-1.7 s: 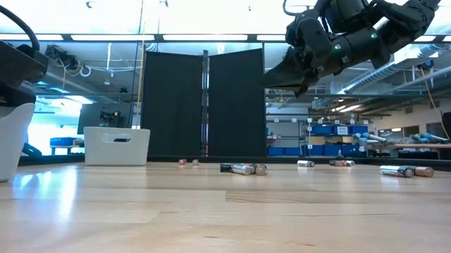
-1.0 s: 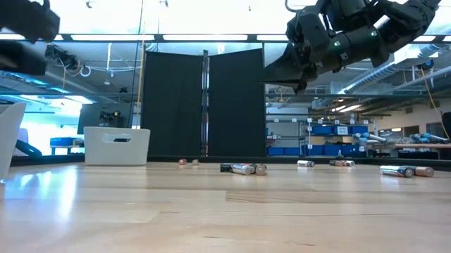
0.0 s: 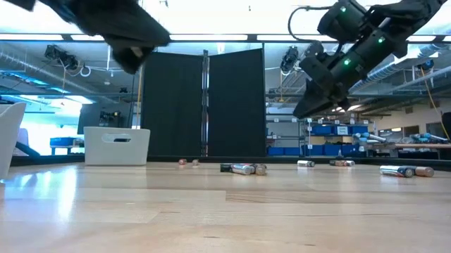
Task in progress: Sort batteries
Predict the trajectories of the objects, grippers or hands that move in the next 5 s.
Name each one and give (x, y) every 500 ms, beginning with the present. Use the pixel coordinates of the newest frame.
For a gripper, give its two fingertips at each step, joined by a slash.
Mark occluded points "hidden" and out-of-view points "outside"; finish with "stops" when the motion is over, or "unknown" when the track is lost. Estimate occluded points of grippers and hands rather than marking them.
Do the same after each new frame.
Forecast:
blue and silver battery: (396, 171) (396, 171) (396, 171) (396, 171) (396, 171) (397, 171) (357, 145) (290, 101) (244, 37) (241, 32) (240, 30)
robot's left gripper: (174, 41)/(174, 41) (211, 57)/(211, 57) (209, 71)/(208, 71) (209, 80)/(208, 79) (209, 80)/(208, 80) (208, 82)/(208, 82) (209, 83)/(209, 82) (216, 60)/(216, 59) (221, 48)/(221, 38) (235, 37)/(235, 20) (244, 35)/(244, 21)
robot's right gripper: (295, 117)/(299, 119) (309, 139)/(317, 140) (300, 142)/(307, 145) (359, 151)/(356, 153) (420, 157)/(389, 157) (421, 180)/(382, 172) (405, 177)/(382, 172) (289, 102)/(284, 94) (244, 43)/(244, 34) (241, 38)/(241, 30) (240, 36)/(240, 27)

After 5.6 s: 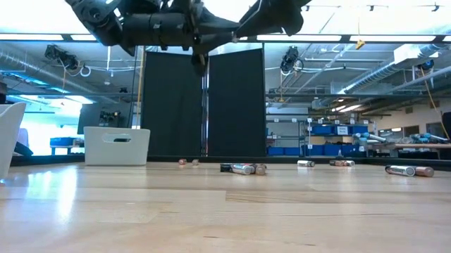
blue and silver battery: (236, 33) (198, 51) hidden hidden hidden hidden hidden hidden hidden hidden hidden
robot's left gripper: (238, 32)/(238, 28) (197, 57)/(197, 54) (133, 111)/(134, 110) (118, 146)/(119, 147) (115, 155)/(116, 155) (114, 154)/(117, 155) (146, 119)/(150, 120) (188, 77)/(190, 74) (186, 60)/(185, 55) (185, 67)/(184, 61) (185, 68)/(184, 63)
robot's right gripper: (239, 36)/(241, 25) (251, 53)/(251, 44) (258, 83)/(257, 82) (264, 97)/(264, 97) (264, 97)/(264, 97) (264, 98)/(264, 97) (260, 97)/(260, 97) (270, 120)/(270, 120) (285, 143)/(288, 143) (306, 154)/(314, 154) (304, 170)/(314, 169)

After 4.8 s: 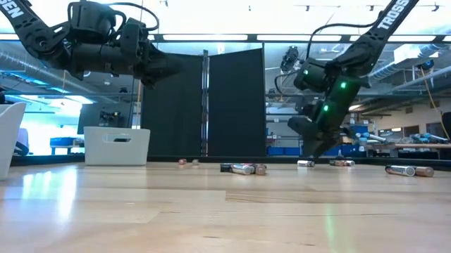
silver and black battery: (306, 164) (287, 144) (239, 91) (235, 71) (232, 51) (224, 29) (198, 29) (137, 100) hidden hidden hidden
robot's left gripper: (185, 68)/(184, 62) (185, 67)/(184, 61) (186, 54)/(185, 46) (209, 44)/(207, 31) (238, 35)/(235, 21) (237, 25)/(236, 21) (206, 18)/(206, 14) (143, 106)/(144, 106) (125, 150)/(127, 150) (130, 143)/(134, 145) (159, 104)/(164, 102)
robot's right gripper: (304, 161)/(315, 161) (304, 167)/(306, 166) (237, 88)/(238, 90) (229, 44)/(229, 47) (229, 43)/(229, 46) (228, 40)/(230, 45) (233, 75)/(242, 83) (236, 87)/(245, 93) (236, 89)/(245, 94) (237, 90)/(245, 95) (256, 121)/(260, 126)

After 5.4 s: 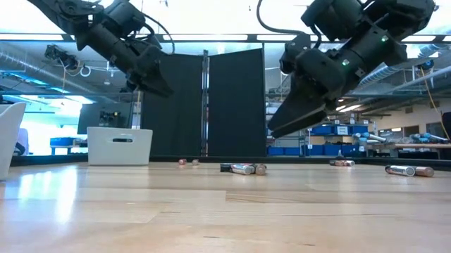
copper and black battery: (259, 170) (259, 170) (259, 170) (259, 170) (258, 159) (253, 110) (244, 88) (235, 66) (231, 56) (223, 47) (170, 34)
robot's left gripper: (168, 95)/(172, 92) (173, 90)/(177, 86) (173, 89)/(177, 86) (173, 90)/(177, 86) (176, 88)/(180, 83) (184, 76)/(184, 63) (202, 69)/(202, 52) (233, 71)/(232, 46) (240, 63)/(239, 48) (234, 40)/(233, 35) (175, 40)/(174, 34)
robot's right gripper: (270, 128)/(274, 137) (264, 146)/(270, 148) (259, 173)/(264, 168) (259, 174)/(263, 170) (263, 172)/(266, 170) (247, 97)/(250, 99) (229, 61)/(236, 62) (229, 60)/(235, 61) (229, 60)/(235, 61) (234, 71)/(243, 68) (240, 81)/(243, 79)

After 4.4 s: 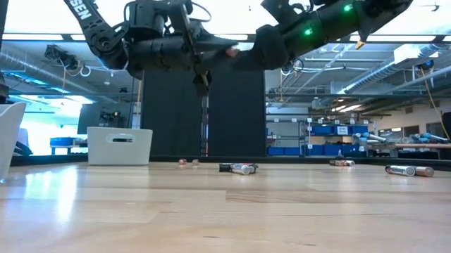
copper and black battery: (230, 52) (193, 28) (75, 59) hidden hidden hidden hidden hidden hidden hidden hidden
white plastic bin: (8, 141) (8, 141) (8, 141) (9, 141) (9, 139) (8, 131) (13, 143) stops
robot's left gripper: (237, 47)/(236, 42) (196, 28)/(194, 22) (51, 69)/(45, 63) outside outside outside outside (43, 72)/(43, 71) (177, 49)/(177, 49) (187, 60)/(187, 59) (188, 61)/(188, 61)
robot's right gripper: (233, 68)/(242, 67) (239, 80)/(244, 78) (239, 85)/(241, 85) (242, 90)/(243, 90) (242, 90)/(243, 90) (242, 90)/(243, 90) (242, 89)/(242, 89) (241, 87)/(241, 87) (239, 89)/(239, 89) (265, 120)/(266, 121) (355, 140)/(350, 141)

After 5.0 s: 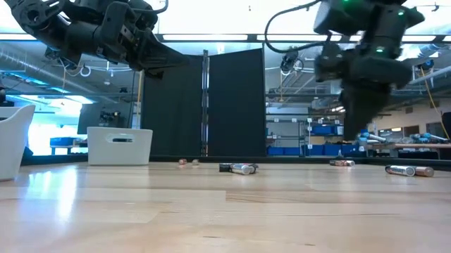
silver battery: (348, 163) (348, 163) (348, 163) (348, 163) (348, 163) (348, 163) (348, 163) (348, 163) (349, 163) (356, 163) (364, 163)
robot's right gripper: (355, 140)/(350, 141) (379, 145)/(368, 144) (315, 131)/(325, 131) (326, 134)/(337, 134) (337, 147)/(337, 147) (334, 157)/(339, 156) (335, 156)/(338, 156) (334, 157)/(339, 156) (338, 163)/(342, 162) (336, 164)/(341, 164) (337, 167)/(341, 166)

